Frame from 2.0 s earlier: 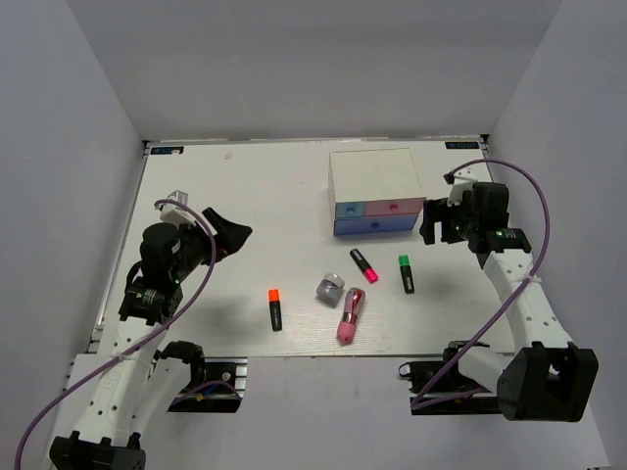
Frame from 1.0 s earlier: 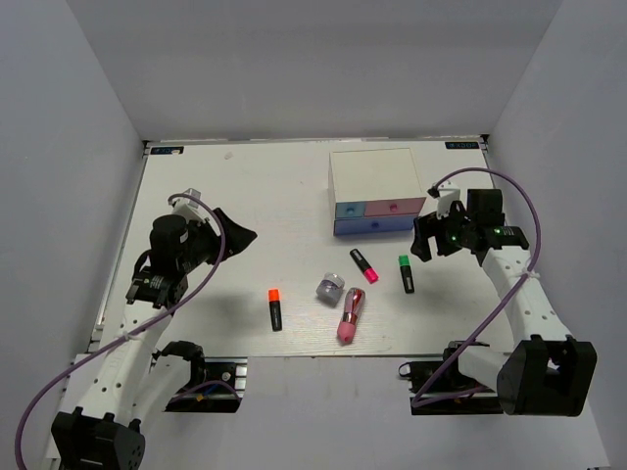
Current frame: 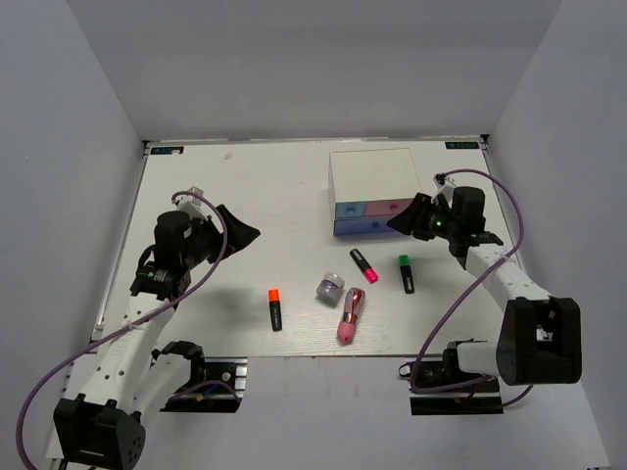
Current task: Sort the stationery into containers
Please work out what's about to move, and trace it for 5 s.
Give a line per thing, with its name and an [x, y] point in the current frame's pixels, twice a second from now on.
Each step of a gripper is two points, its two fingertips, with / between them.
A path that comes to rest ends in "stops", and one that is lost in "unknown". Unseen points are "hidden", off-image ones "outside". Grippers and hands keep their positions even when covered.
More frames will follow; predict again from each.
pink drawer: [393, 203] [393, 203] [393, 203] [393, 203] [393, 202] [393, 202] [395, 218] [396, 225] [395, 227] [393, 220] [393, 220]
small light blue drawer: [350, 206] [350, 206] [350, 206] [350, 206] [350, 205] [351, 206] [351, 214] [350, 217] [349, 219] [347, 213] [347, 213]
robot's left gripper: [236, 242]/[258, 231] [236, 242]/[258, 231] [237, 240]/[258, 229] [238, 240]/[259, 229] [238, 240]/[258, 229] [238, 243]/[258, 231] [239, 246]/[259, 234] [239, 250]/[259, 238] [240, 254]/[259, 241] [245, 252]/[263, 240] [287, 227]/[303, 218]
robot's right gripper: [388, 222]/[398, 225] [390, 214]/[398, 217] [391, 211]/[398, 214] [388, 210]/[395, 214] [388, 208]/[393, 211] [388, 209]/[392, 211] [390, 228]/[394, 230] [390, 239]/[394, 240] [390, 243]/[394, 245] [388, 233]/[391, 235] [389, 235]/[392, 237]

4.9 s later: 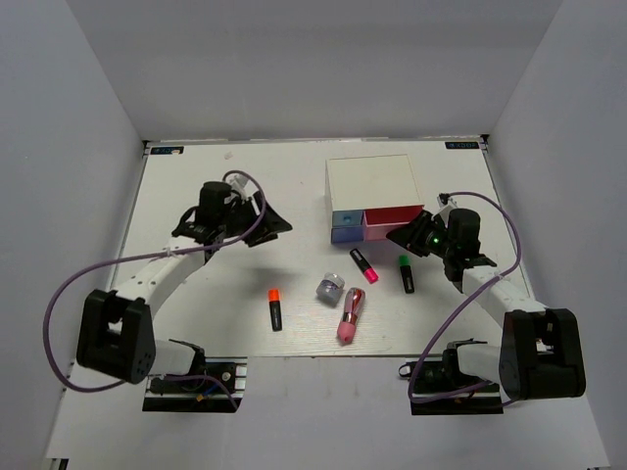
robot's left gripper: [278, 235]/[291, 226] [318, 222]/[336, 208] [323, 209]/[348, 201] [322, 211]/[346, 204] [330, 205]/[343, 201] [332, 200]/[344, 197] [328, 202]/[350, 195] [310, 208]/[338, 199] [288, 251]/[313, 244] [286, 253]/[311, 245] [267, 268]/[292, 259]
robot's right gripper: [389, 235]/[392, 237] [389, 235]/[392, 237] [389, 235]/[392, 237] [389, 236]/[393, 238] [389, 241]/[393, 243] [391, 247]/[395, 249] [382, 251]/[401, 258] [380, 266]/[399, 266] [380, 279]/[394, 261] [397, 320]/[387, 287] [389, 335]/[372, 310]

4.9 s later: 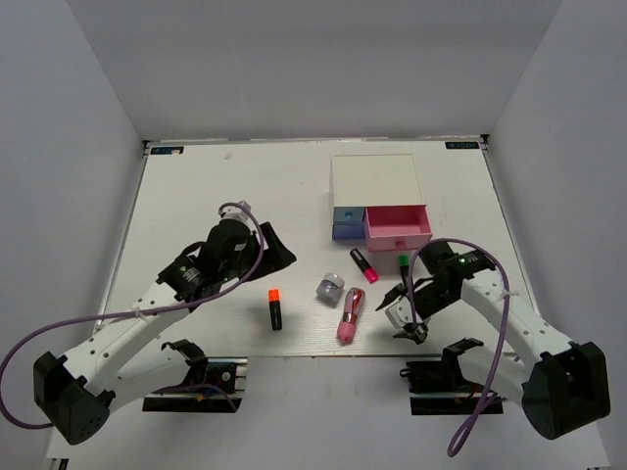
pink-capped tube of pens: [350, 315] [350, 315] [350, 316] [351, 318] [347, 289] [352, 231] [372, 213] [390, 217] [394, 217] [394, 215] hidden
robot's left gripper: [268, 266]/[294, 257] [263, 272]/[289, 261] [262, 275]/[287, 264] [256, 292]/[281, 281] [254, 303]/[279, 292] stops
robot's right gripper: [392, 336]/[376, 310] [369, 321]/[350, 302] [363, 320]/[345, 304] [359, 321]/[345, 309] [345, 302]/[334, 285] [344, 243]/[345, 223] [377, 214]/[381, 194] [394, 223]/[396, 205] [401, 227]/[404, 206] [393, 217]/[393, 217] [393, 249]/[393, 249]

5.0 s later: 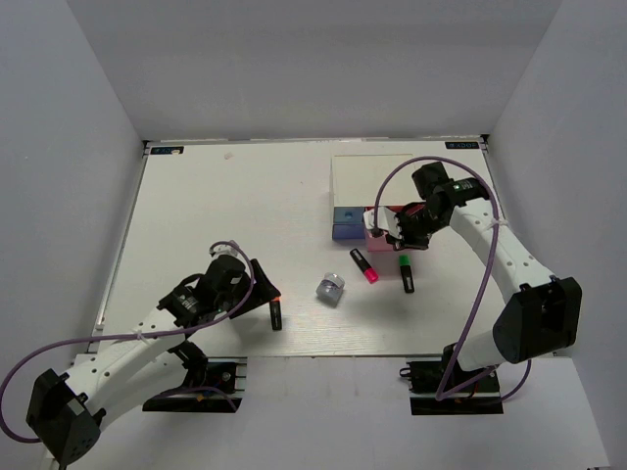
pink drawer: [397, 227] [395, 217] [394, 207] [394, 207] [394, 207] [394, 207] [394, 207] [394, 205] [395, 205] [397, 208] [398, 213]
small light blue drawer: [349, 211] [349, 211] [350, 209] [350, 209] [350, 209] [350, 209] [350, 209] [350, 207] [351, 210] [354, 217] [355, 223]
robot's left gripper: [254, 304]/[278, 293] [258, 301]/[282, 290] [278, 271]/[301, 262] [330, 237]/[336, 235] [347, 230]/[358, 222] [346, 224]/[357, 218] [343, 217]/[352, 213] [349, 214]/[354, 211] [350, 221]/[355, 219] [354, 235]/[359, 233] [356, 241]/[361, 239]
robot's right gripper: [393, 249]/[393, 249] [387, 225]/[387, 225] [386, 211]/[386, 211] [380, 250]/[387, 220] [390, 243]/[390, 243] [393, 242]/[393, 241] [395, 242]/[395, 242] [394, 242]/[394, 242] [394, 245]/[396, 242] [392, 246]/[395, 241] [389, 234]/[392, 230]

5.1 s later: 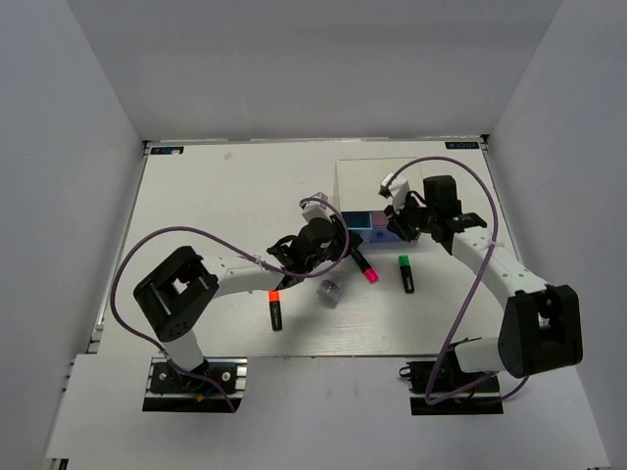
pink drawer: [399, 213] [398, 208] [397, 203] stops
clear jar of paper clips: [329, 291] [329, 290] [329, 291] [330, 288] [330, 288] [330, 288] [330, 288] [330, 288] [329, 287] [327, 288] [315, 255]
robot's left gripper: [356, 241]/[361, 240] [354, 244]/[360, 242] [355, 245]/[360, 243] [348, 256]/[367, 252] [323, 258]/[344, 255] [261, 273]/[283, 262] [258, 283]/[283, 271] [253, 287]/[277, 274] stops
robot's right gripper: [388, 227]/[390, 224] [384, 219]/[385, 217] [385, 215]/[386, 213] [379, 222]/[391, 207] [387, 245]/[404, 219] [373, 291]/[375, 266] [351, 311]/[352, 284] [335, 301]/[342, 274] [325, 295]/[333, 268] [322, 296]/[325, 281] [308, 261]/[310, 242]

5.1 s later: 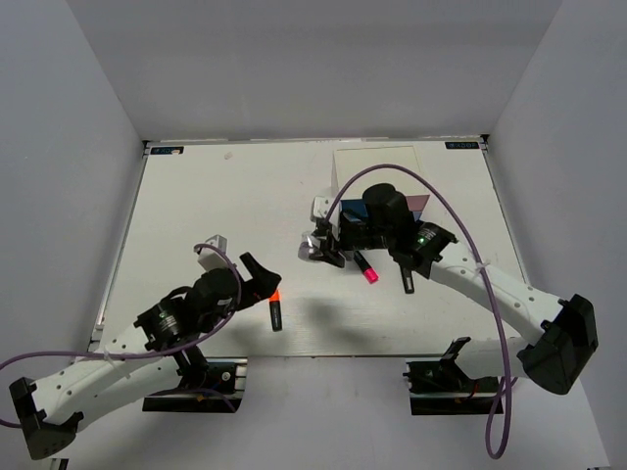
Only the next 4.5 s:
small light blue drawer: [356, 222] [356, 222] [356, 222] [356, 223] [356, 223] [355, 223] [353, 215] [350, 198] stops
clear jar of paper clips: [312, 248] [350, 200] [354, 206] [358, 213] [358, 222] [357, 222] [355, 216] hidden hidden hidden
robot's left gripper: [252, 286]/[278, 276] [255, 289]/[282, 280] [255, 289]/[282, 279] [255, 291]/[282, 281] [258, 298]/[286, 289] stops
robot's right gripper: [309, 254]/[311, 235] [342, 206]/[350, 189] [347, 210]/[350, 192] [356, 224]/[356, 199] [354, 206]/[354, 206] [358, 241]/[358, 241] [356, 233]/[356, 233] [354, 208]/[354, 208] [357, 199]/[357, 199] [354, 222]/[360, 202]

